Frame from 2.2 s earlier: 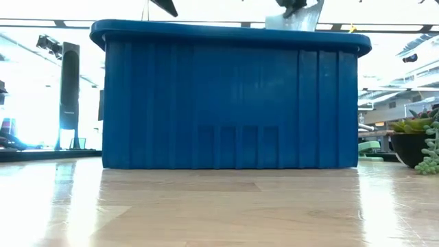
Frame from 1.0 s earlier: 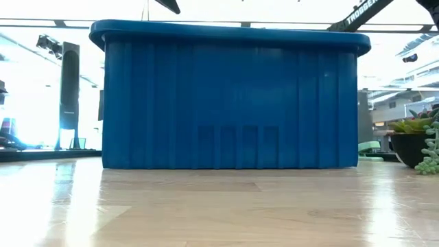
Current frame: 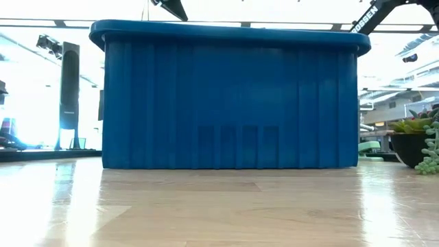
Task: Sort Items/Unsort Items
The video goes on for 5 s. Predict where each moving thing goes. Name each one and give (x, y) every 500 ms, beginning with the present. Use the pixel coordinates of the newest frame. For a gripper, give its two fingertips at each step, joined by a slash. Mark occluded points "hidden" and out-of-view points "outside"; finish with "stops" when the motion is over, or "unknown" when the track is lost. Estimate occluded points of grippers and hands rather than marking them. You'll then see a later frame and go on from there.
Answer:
left gripper: (187, 19)/(185, 21) (187, 19)/(185, 21) (187, 19)/(185, 21) (188, 19)/(185, 21) (183, 27)/(178, 29) (171, 51)/(166, 53) (168, 57)/(164, 59) stops
right gripper: (312, 120)/(325, 122) (311, 118)/(324, 120) (310, 115)/(323, 117) (302, 105)/(316, 107) (271, 77)/(284, 79) (250, 72)/(264, 73) (246, 97)/(260, 98) (249, 123)/(262, 125) (253, 133)/(266, 135) (252, 97)/(262, 98) (259, 72)/(270, 70)

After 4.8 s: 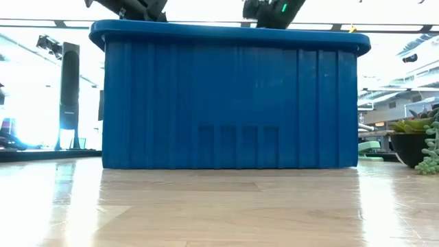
yellow block: hidden hidden hidden (318, 30) (330, 17) (380, 42) (427, 128) (425, 163) stops
left gripper: (168, 58)/(164, 59) (169, 58)/(164, 59) (169, 58)/(165, 59) (169, 58)/(165, 59) outside (101, 13)/(97, 12) (97, 13)/(93, 12) stops
right gripper: (250, 75)/(261, 75) (273, 68)/(285, 63) (295, 60)/(310, 50) (314, 50)/(329, 36) (326, 37)/(342, 19) (374, 57)/(394, 45) (422, 136)/(438, 137) (423, 104)/(438, 104) (427, 9)/(438, 3) outside outside

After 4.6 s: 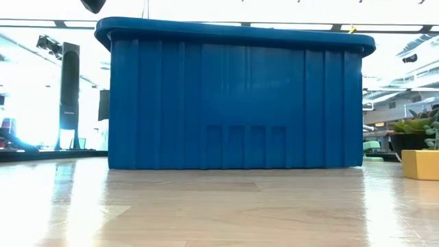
blue plastic bin: (235, 96) (235, 96) (235, 96) (235, 96) (235, 96) (235, 96) (237, 96) (241, 96) (245, 95) stops
right gripper: outside outside (230, 80)/(245, 80) (228, 97)/(243, 97) (230, 104)/(245, 105) (235, 122)/(250, 123) (244, 133)/(259, 134) (256, 139)/(269, 141) (268, 145)/(279, 148) (265, 142)/(276, 144) (260, 107)/(271, 108)

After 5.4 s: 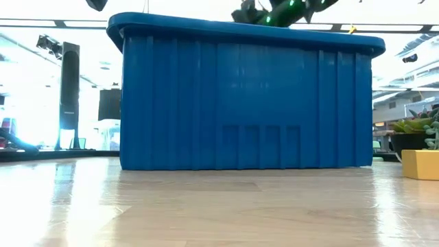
yellow block: hidden hidden hidden hidden hidden hidden (421, 55) (429, 161) (421, 163) (419, 169) (420, 169)
right gripper: (255, 72)/(267, 72) (268, 10)/(272, 7) outside outside outside (384, 10)/(408, 0) (402, 69)/(430, 59) (410, 165)/(438, 178) (397, 169)/(435, 181) (395, 150)/(431, 164) (383, 55)/(411, 79)

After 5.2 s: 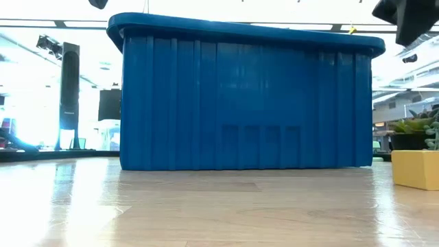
left gripper: (103, 9)/(99, 8) (103, 9)/(99, 8) (103, 9)/(99, 8) (103, 9)/(99, 8) (103, 8)/(100, 8) (106, 5)/(102, 5) (109, 5)/(106, 5) (110, 8)/(106, 7) (110, 6)/(106, 5) (110, 2)/(107, 1) (110, 1)/(107, 1)
right gripper: (379, 16)/(403, 45) (379, 14)/(403, 38) outside outside (253, 8)/(261, 7) (244, 42)/(262, 45) (236, 85)/(253, 87) (234, 113)/(252, 115) (238, 134)/(255, 137) (249, 143)/(265, 145) (251, 144)/(266, 146)

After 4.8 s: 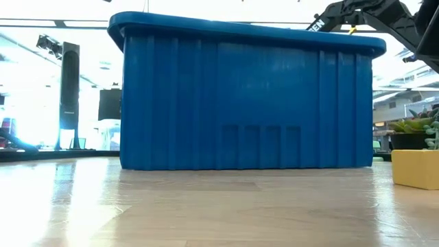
blue plastic bin: (245, 95) (245, 95) (245, 95) (245, 95) (245, 95) (247, 95) (251, 96) (254, 96) (250, 96) stops
left gripper: (110, 1)/(107, 1) outside outside outside outside (117, 3)/(114, 2) stops
right gripper: (254, 146)/(269, 148) (247, 141)/(263, 143) (232, 130)/(248, 132) (233, 132)/(250, 134) (236, 134)/(252, 136) (248, 142)/(263, 144) (252, 144)/(266, 146) (257, 145)/(269, 148) (249, 139)/(262, 141) (253, 134)/(265, 136) (235, 110)/(246, 112)

